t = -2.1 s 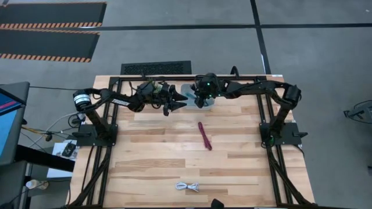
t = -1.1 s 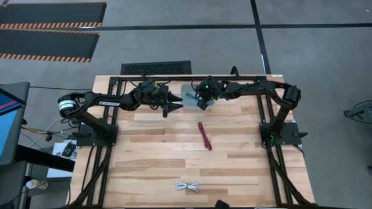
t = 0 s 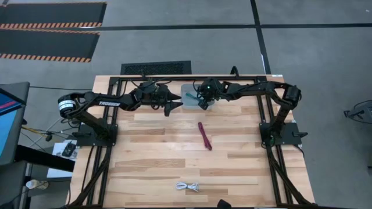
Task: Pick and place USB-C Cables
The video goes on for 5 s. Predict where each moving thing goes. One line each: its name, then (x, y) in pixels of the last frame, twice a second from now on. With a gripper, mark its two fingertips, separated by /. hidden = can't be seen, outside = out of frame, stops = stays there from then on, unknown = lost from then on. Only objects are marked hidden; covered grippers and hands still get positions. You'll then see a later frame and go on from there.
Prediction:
robot's left gripper: (181, 98)/(183, 103) (180, 98)/(182, 104) (180, 98)/(182, 103) (180, 98)/(182, 103) (180, 98)/(182, 103) (180, 97)/(182, 102) (180, 97)/(182, 102) (180, 97)/(182, 102) (181, 100)/(183, 106) (188, 119)/(186, 126) (193, 123)/(192, 132)
robot's right gripper: (202, 95)/(202, 95) (202, 96)/(202, 95) (202, 96)/(203, 96) (203, 97)/(203, 96) (203, 97)/(203, 97) (202, 99)/(203, 97) (201, 100)/(203, 96) (197, 96)/(200, 92) (197, 90)/(200, 85) (212, 96)/(214, 91) (217, 109)/(218, 104)

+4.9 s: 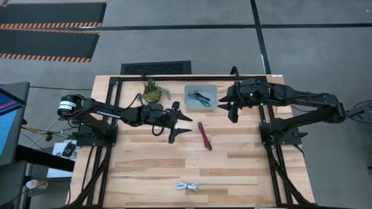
robot's left gripper: (193, 122)/(192, 130) (180, 145)/(177, 153) (171, 155)/(169, 163) (172, 151)/(170, 160) (176, 151)/(175, 160) (179, 157)/(178, 167) (179, 155)/(179, 165) (181, 157)/(181, 168) (191, 172)/(189, 183) (187, 180)/(185, 191) (189, 187)/(187, 198)
robot's right gripper: (217, 107)/(219, 102) (214, 117)/(214, 112) (211, 121)/(212, 117) (209, 122)/(210, 116) (205, 124)/(206, 118) (199, 130)/(199, 124) (200, 134)/(200, 128) (200, 138)/(200, 131) stops

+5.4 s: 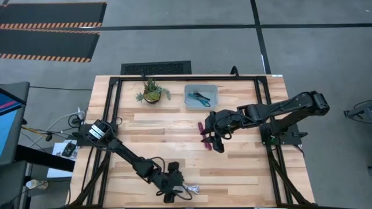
white coiled cable: (188, 188) (188, 186) (188, 181) (189, 172) (188, 161) (185, 134) (186, 126) (189, 123) (190, 122) (192, 121) (193, 120)
robot's left gripper: (184, 181)/(183, 192) (182, 178)/(183, 188) (181, 177)/(181, 178) (183, 169)/(183, 169) (184, 162)/(184, 162) (178, 135)/(178, 135) (187, 123)/(188, 123) (188, 125)/(188, 125) (185, 127)/(185, 127) (186, 128)/(186, 129) (190, 126)/(190, 126)
robot's right gripper: (202, 142)/(201, 135) (202, 146)/(202, 139) (202, 145)/(202, 138) (203, 141)/(204, 135) (215, 136)/(216, 130) (226, 125)/(228, 118) (221, 127)/(222, 120) (222, 129)/(222, 122) (222, 132)/(222, 125) (216, 133)/(216, 126) (207, 133)/(208, 126)

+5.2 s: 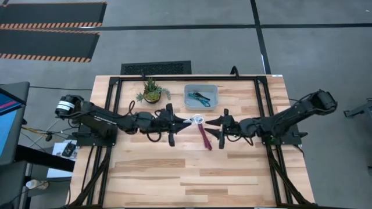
white coiled cable: (194, 120) (187, 116) (183, 111) (183, 112) (183, 111) (183, 111) (184, 108) (191, 97) (197, 92) (198, 95) (200, 98)
robot's left gripper: (191, 122)/(191, 123) (186, 119)/(186, 120) (183, 116)/(183, 116) (183, 117)/(183, 117) (183, 116)/(183, 117) (183, 116)/(183, 116) (184, 115)/(184, 117) stops
robot's right gripper: (204, 130)/(206, 123) (203, 128)/(204, 119) (192, 122)/(194, 111) (187, 123)/(189, 111) (178, 121)/(180, 109) (179, 114)/(179, 113) (180, 111)/(180, 111) (186, 100)/(186, 99) (201, 93)/(201, 93) (204, 100)/(204, 99) (207, 100)/(207, 100)

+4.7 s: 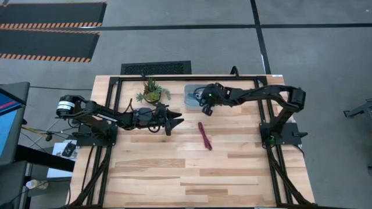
robot's left gripper: (182, 115)/(184, 119) (182, 115)/(184, 119) (182, 114)/(184, 119) (181, 115)/(183, 120) (182, 122)/(183, 127) (184, 126)/(185, 133) (202, 133)/(202, 140) (209, 136)/(207, 143) (206, 134)/(204, 140) (204, 133)/(203, 138) (203, 135)/(203, 136)
robot's right gripper: (205, 100)/(205, 99) (207, 100)/(207, 100) (204, 101)/(206, 98) (200, 95)/(204, 89) (205, 102)/(209, 97) (220, 138)/(222, 132) (228, 161)/(230, 154) (233, 169)/(234, 162) stops

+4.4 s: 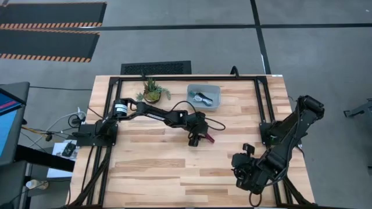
maroon coiled cable: (205, 134) (205, 134) (206, 138) (208, 144) (196, 139) (177, 123) (168, 118) (166, 115) (165, 113) (165, 112) (170, 115)
robot's left gripper: (205, 132)/(204, 138) (203, 135)/(203, 135) (205, 142)/(205, 142) (208, 146)/(208, 146) (193, 139)/(193, 139) (173, 122)/(173, 122) (169, 119)/(169, 119) (169, 116)/(169, 116) (164, 110)/(164, 110) (167, 113)/(167, 113) (171, 116)/(171, 116)
robot's right gripper: (232, 169)/(234, 162) (232, 168)/(234, 162) (229, 167)/(231, 160) (231, 168)/(233, 160) (238, 155)/(239, 147) (245, 132)/(247, 124) (229, 119)/(230, 114) (210, 113)/(210, 107) (190, 117)/(189, 106) (179, 114)/(177, 104) (174, 114)/(173, 103)

